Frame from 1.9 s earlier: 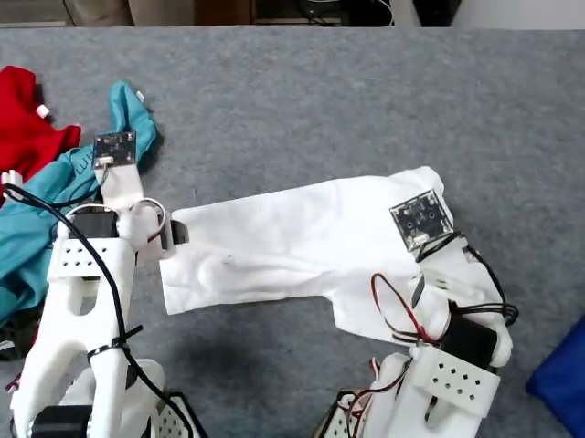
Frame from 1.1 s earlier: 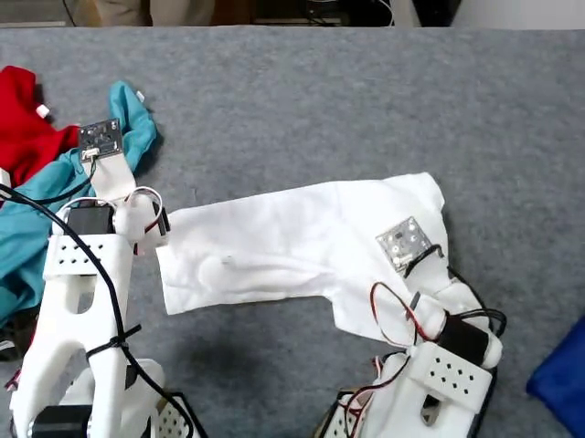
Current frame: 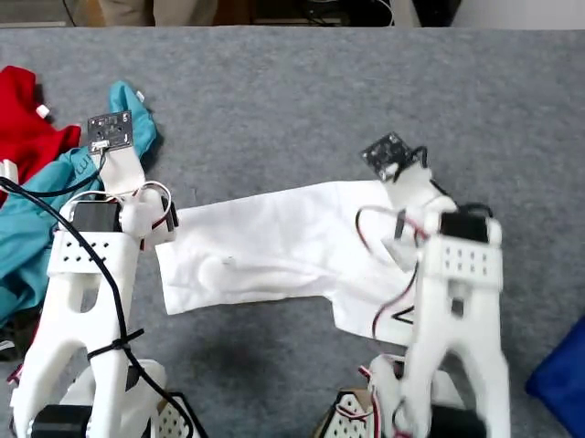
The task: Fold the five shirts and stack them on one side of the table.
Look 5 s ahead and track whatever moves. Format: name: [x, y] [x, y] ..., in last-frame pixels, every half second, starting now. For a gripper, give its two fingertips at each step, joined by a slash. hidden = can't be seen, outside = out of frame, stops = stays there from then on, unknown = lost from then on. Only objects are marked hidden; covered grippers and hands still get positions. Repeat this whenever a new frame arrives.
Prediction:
white shirt: [318, 250] [318, 250] [318, 250] [317, 248] [311, 242] stops
left gripper: [159, 245]/[175, 231] [168, 238]/[184, 227] [176, 230]/[187, 225] [178, 216]/[187, 214] [175, 197]/[184, 193] [167, 185]/[183, 179] [173, 194]/[190, 191] [181, 208]/[197, 208] [181, 220]/[198, 222] [180, 231]/[199, 235] [178, 240]/[196, 245]
right gripper: [417, 247]/[399, 257] [416, 209]/[399, 218] [413, 197]/[401, 203] [411, 195]/[402, 200] [411, 193]/[402, 197] stops

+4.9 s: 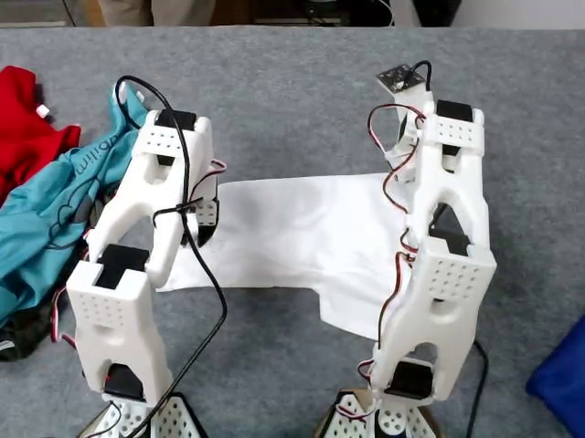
left gripper: [180, 241]/[199, 246] [168, 238]/[182, 242] [166, 254]/[183, 258] [163, 269]/[184, 274] [162, 277]/[185, 282] [161, 274]/[186, 276] [160, 271]/[186, 271] [159, 262]/[186, 262] stops
right gripper: [413, 191]/[404, 195] [419, 191]/[409, 195] [415, 229]/[405, 234] [412, 268]/[402, 272] [411, 291]/[400, 296] [411, 291]/[400, 296] [411, 291]/[400, 296] [404, 309]/[392, 317] [401, 317]/[390, 326] [406, 309]/[397, 317] [409, 310]/[401, 316]

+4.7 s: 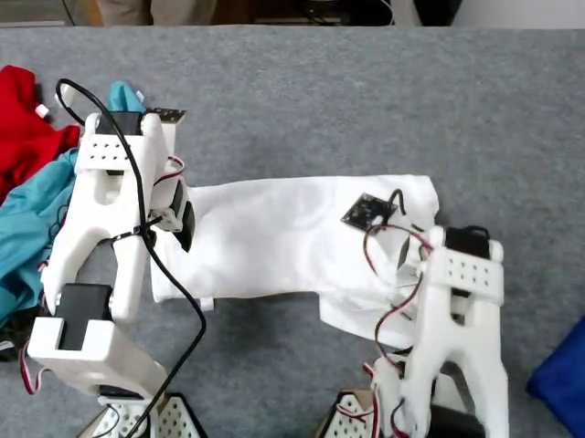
white shirt: [307, 245] [307, 245] [308, 245] [307, 242] [306, 239] [305, 236] [305, 233] stops
left gripper: [158, 254]/[187, 253] [158, 261]/[187, 262] [158, 261]/[187, 261] [159, 231]/[183, 229] [160, 201]/[179, 196] [149, 188]/[166, 182] [129, 186]/[146, 178] [110, 184]/[126, 175] [116, 171]/[135, 159] [143, 183]/[169, 178] [141, 208]/[171, 208]
right gripper: [409, 305]/[400, 311] [409, 313]/[401, 319] [419, 306]/[411, 316] [413, 262]/[406, 270] [408, 217]/[401, 224] [408, 197]/[400, 203] [411, 193]/[404, 199] [414, 189]/[407, 194] [409, 187]/[401, 192] [424, 165]/[411, 172] [430, 157]/[414, 163]

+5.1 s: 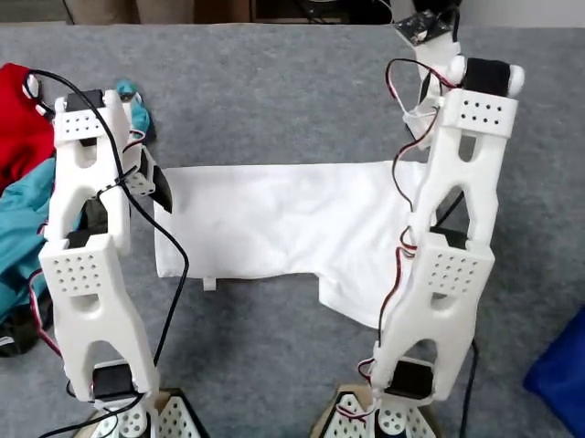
white shirt: [304, 230] [304, 230] [304, 230] [289, 228] [288, 227] [294, 227] [274, 221] stops
left gripper: [141, 214]/[171, 214] [153, 217]/[185, 217] [156, 219]/[189, 218] [159, 212]/[169, 210] [172, 193]/[180, 191] [188, 182]/[200, 179] [144, 196]/[169, 193] [130, 206]/[162, 199] [117, 216]/[154, 205] [126, 267]/[166, 258] [126, 272]/[165, 265]
right gripper: [431, 155]/[414, 162] [430, 162]/[414, 168] [427, 166]/[413, 172] [442, 166]/[427, 172] [476, 167]/[459, 171] [486, 171]/[469, 173] [443, 186]/[428, 194] [389, 243]/[378, 258] [335, 300]/[327, 322] [325, 304]/[316, 328] [320, 308]/[314, 327]

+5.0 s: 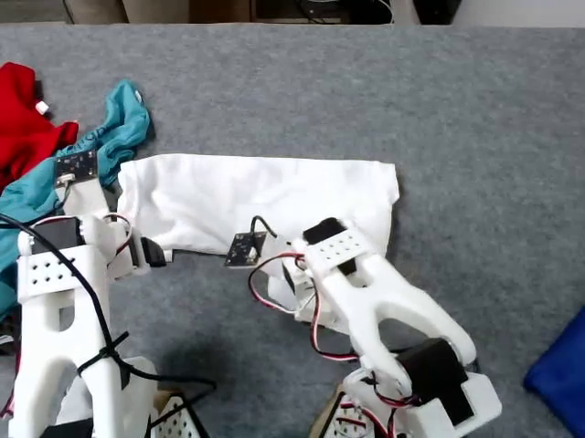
right gripper: [320, 308]/[314, 327] [323, 305]/[317, 320] [326, 303]/[321, 313] [327, 274]/[323, 282] [322, 256]/[317, 265] [316, 239]/[312, 247] [323, 243]/[318, 255] [330, 247]/[324, 262] [321, 305]/[316, 327] [318, 314]/[312, 337] [315, 305]/[309, 325]

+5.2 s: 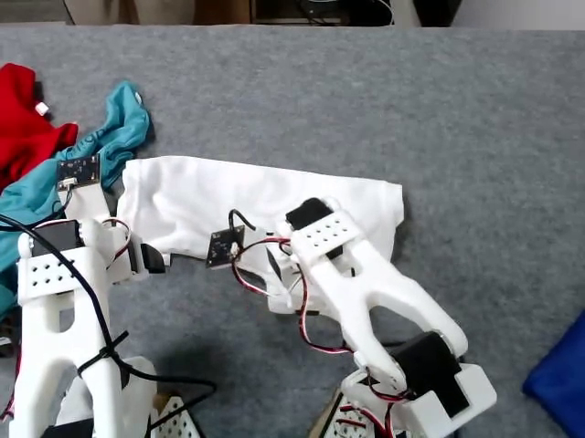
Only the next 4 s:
white shirt: [275, 230] [275, 229] [275, 229] [275, 230] [276, 231] [276, 233] [275, 237] [269, 231] [265, 221]
right gripper: [314, 298]/[308, 317] [309, 297]/[303, 317] [308, 297]/[303, 315] [308, 305]/[303, 320] [308, 313]/[304, 325] [308, 320]/[304, 329] [306, 308]/[302, 316] [311, 273]/[306, 280] [310, 236]/[306, 243]

